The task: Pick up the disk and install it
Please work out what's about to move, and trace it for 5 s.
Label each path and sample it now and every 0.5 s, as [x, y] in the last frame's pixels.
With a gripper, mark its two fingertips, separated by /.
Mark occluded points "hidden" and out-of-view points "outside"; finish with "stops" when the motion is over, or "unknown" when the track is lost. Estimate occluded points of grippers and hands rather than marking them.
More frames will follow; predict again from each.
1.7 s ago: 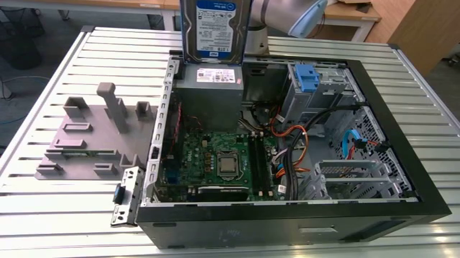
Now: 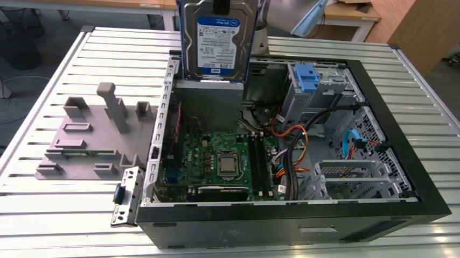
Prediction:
hard disk in blue caddy: [217, 38] [218, 43] [219, 47] [220, 51] [221, 54] [224, 56] [227, 56] [235, 57] [244, 58] [253, 58] [258, 59]
gripper: [215, 3]/[214, 13] [215, 8]/[215, 18] [216, 13]/[216, 23] [217, 18]/[217, 28] [218, 22]/[218, 33] [219, 24]/[219, 35] [224, 24]/[224, 35] [232, 24]/[233, 36] [241, 25]/[243, 36] [251, 26]/[253, 37] [262, 26]/[264, 37]

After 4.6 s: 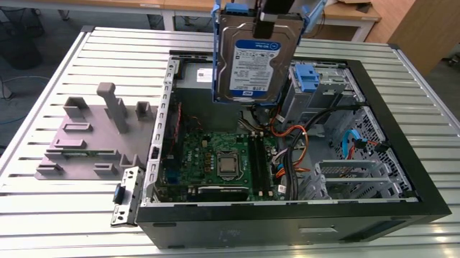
hard disk in blue caddy: [255, 58] [259, 59] [263, 60] [267, 60] [269, 62] [270, 64] [271, 65] [272, 67] [275, 68] [279, 68] [282, 68]
gripper: [253, 26]/[255, 37] [263, 26]/[266, 37] [268, 26]/[270, 37] [268, 27]/[270, 39] [269, 31]/[272, 43] [270, 34]/[273, 46] [270, 35]/[273, 47] [270, 36]/[273, 48] [270, 36]/[273, 48] [274, 36]/[277, 48] [281, 36]/[284, 48]

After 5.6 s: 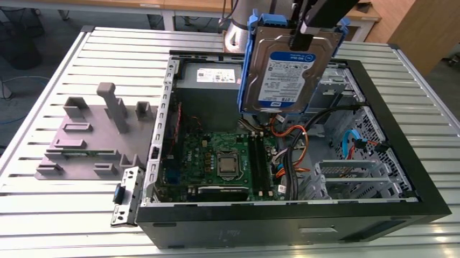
hard disk in blue caddy: [287, 68] [289, 68] [290, 69] [290, 72] [292, 74] [293, 77] [295, 82] [296, 87] stops
gripper: [288, 37]/[291, 49] [288, 37]/[292, 49] [289, 38]/[293, 50] [291, 40]/[294, 52] [292, 42]/[296, 55] [293, 46]/[297, 59] [295, 50]/[299, 64] [296, 55]/[301, 69] stops

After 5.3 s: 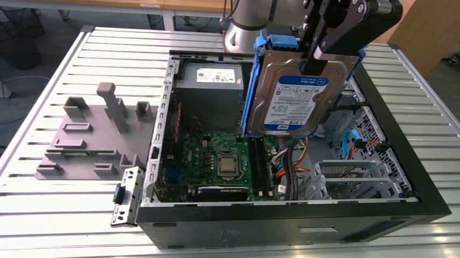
hard disk in blue caddy: [298, 90] [298, 92] [299, 94] [299, 95] [300, 99] [301, 102] [303, 106] [304, 110] [305, 114] [306, 117] [306, 120]
gripper: [297, 58]/[302, 72] [298, 60]/[303, 75] [299, 62]/[304, 77] [299, 62]/[304, 77] [300, 64]/[304, 79] [300, 67]/[305, 82] [301, 71]/[307, 87] [303, 78]/[309, 95] [306, 87]/[311, 104] stops

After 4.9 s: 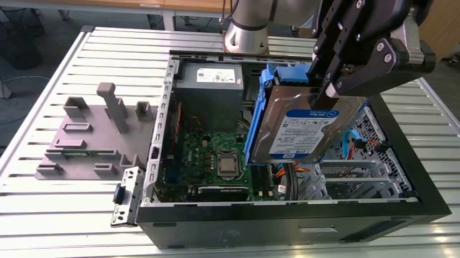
hard disk in blue caddy: [306, 120] [311, 120] [321, 120] [333, 120] [347, 120] [360, 121] [371, 123] [380, 128] [388, 133] [394, 136] [397, 139]
gripper: [306, 88]/[312, 106] [310, 89]/[316, 106] [322, 89]/[329, 106] [335, 89]/[343, 107] [351, 90]/[359, 107] [366, 91]/[375, 108] [379, 93]/[389, 110] [390, 98]/[400, 115] [397, 105]/[407, 122] [403, 108]/[414, 126] [403, 112]/[414, 129]

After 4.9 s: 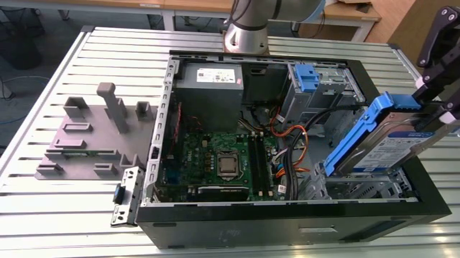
hard disk in blue caddy: [397, 138] [396, 141] [394, 142] [392, 140] [391, 139] [390, 138] [389, 138] [389, 138] [389, 139] [388, 139] [385, 142]
gripper: [403, 111]/[414, 128] [402, 115]/[412, 132] [400, 116]/[410, 133] [397, 114]/[407, 131] [396, 113]/[405, 129] [396, 113]/[405, 129] [395, 113]/[404, 129] [395, 113]/[404, 129] [394, 114]/[403, 130] [393, 115]/[402, 131] [390, 119]/[399, 135]

